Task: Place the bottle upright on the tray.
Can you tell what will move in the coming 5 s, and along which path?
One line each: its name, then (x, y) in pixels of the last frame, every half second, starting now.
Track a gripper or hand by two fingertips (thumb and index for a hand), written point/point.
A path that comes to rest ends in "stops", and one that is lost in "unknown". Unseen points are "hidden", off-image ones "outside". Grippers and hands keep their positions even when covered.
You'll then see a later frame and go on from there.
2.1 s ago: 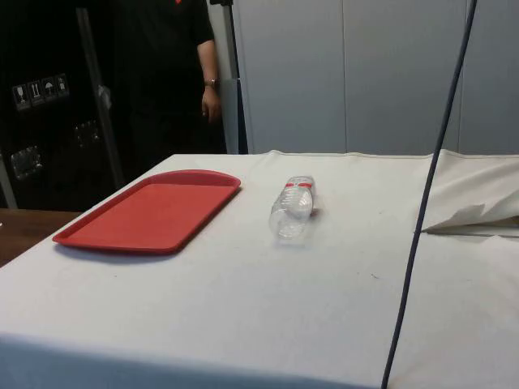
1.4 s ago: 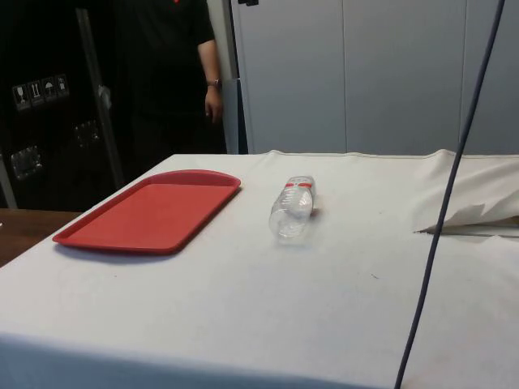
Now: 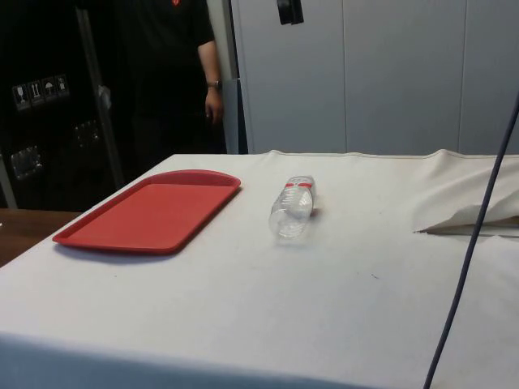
black two-finger gripper: (286, 23)/(298, 22) (286, 32)/(301, 29) (285, 39)/(303, 35) (283, 48)/(303, 43) (277, 57)/(301, 49) (273, 67)/(300, 55) (271, 76)/(301, 65) (268, 86)/(303, 74) (267, 94)/(305, 83) (266, 102)/(307, 91) (266, 111)/(310, 101)

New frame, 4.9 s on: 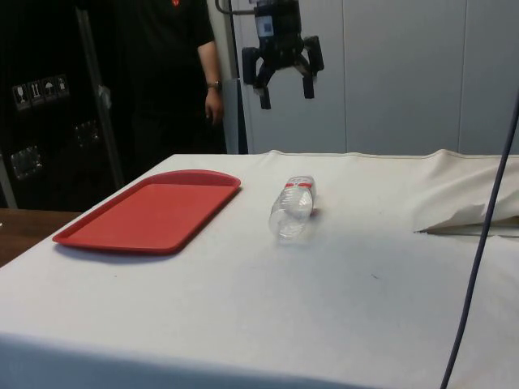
black two-finger gripper: (266, 109)/(310, 98) (264, 119)/(309, 111) (262, 130)/(308, 123) (259, 135)/(308, 129) (257, 140)/(307, 136) (257, 146)/(308, 143) (258, 153)/(310, 152) (261, 159)/(312, 158) (264, 164)/(315, 164) (268, 168)/(318, 168) (270, 169)/(320, 170)

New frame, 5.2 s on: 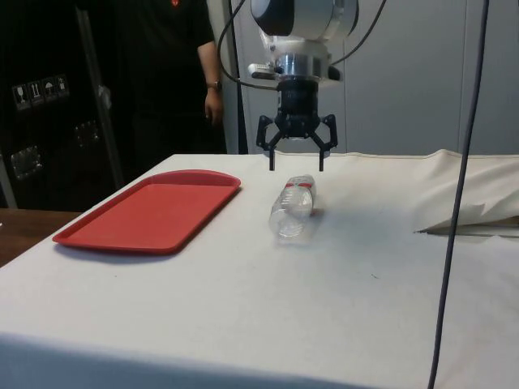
clear plastic bottle with red label: (294, 204) (294, 204) (294, 204) (294, 204) (294, 204) (294, 204) (294, 204) (294, 204) (295, 201) (295, 196) (294, 188)
black two-finger gripper: (272, 170)/(321, 171) (274, 175)/(322, 175) (277, 179)/(324, 180) (276, 184)/(322, 186) (278, 189)/(324, 190) (278, 193)/(324, 193) (278, 195)/(324, 196) (277, 198)/(324, 199) (289, 199)/(316, 201) (292, 194)/(311, 196) (290, 186)/(309, 187)

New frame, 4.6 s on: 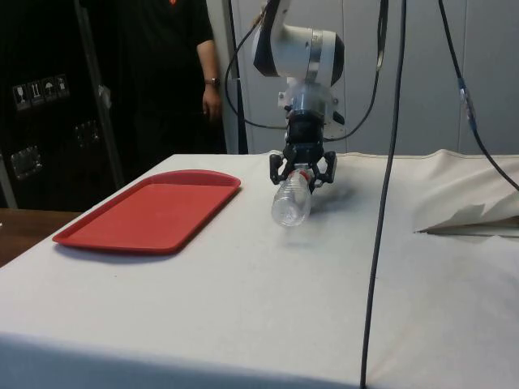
clear plastic bottle with red label: (295, 194) (294, 186) (280, 176) (266, 166) (248, 158) (231, 150) (216, 145) (204, 142) (195, 139) (186, 138) (176, 138)
black two-finger gripper: (292, 193)/(311, 194) (289, 184)/(309, 186) (278, 173)/(296, 175) (265, 163)/(283, 165) (249, 153)/(266, 156) (232, 143)/(249, 146) (218, 136)/(235, 140) (206, 131)/(223, 135) (196, 127)/(212, 131) (187, 125)/(203, 129) (175, 125)/(191, 129)

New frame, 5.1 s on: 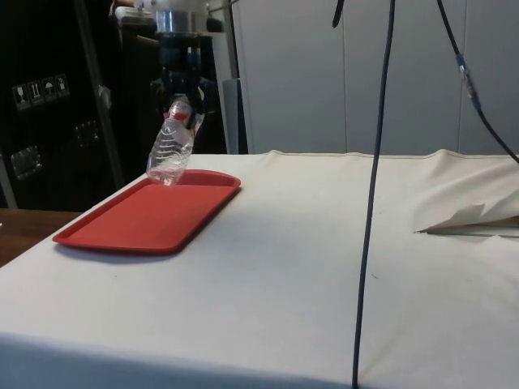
clear plastic bottle with red label: (174, 138) (166, 136) (161, 134) (162, 131) (162, 128) (162, 127) (162, 127) (162, 128) (163, 130) (158, 130) (159, 138)
black two-finger gripper: (173, 125)/(188, 129) (163, 123)/(178, 126) (157, 120)/(173, 123) (157, 118)/(172, 121) (156, 116)/(170, 119) (155, 116)/(169, 120) (155, 118)/(169, 121) (155, 120)/(169, 123) (155, 122)/(169, 126) (150, 122)/(164, 126) (151, 129)/(165, 132)

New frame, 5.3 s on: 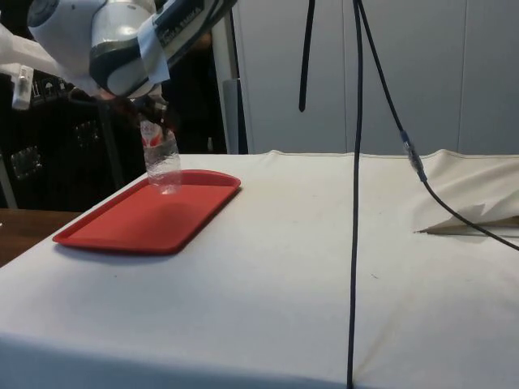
clear plastic bottle with red label: (160, 142) (162, 148) (164, 151) (165, 153) (165, 154) (163, 156) (160, 158) stops
black two-finger gripper: (152, 133)/(165, 136) (154, 139)/(168, 143) (156, 142)/(169, 145) (157, 145)/(171, 148) (157, 146)/(170, 149) (154, 147)/(168, 150) (152, 149)/(166, 153) (147, 148)/(169, 153) (135, 143)/(178, 152) (133, 135)/(176, 143) (131, 127)/(174, 135)
human hand with wristwatch on the right: outside outside outside (194, 108)/(200, 118) (204, 112)/(212, 120) stops

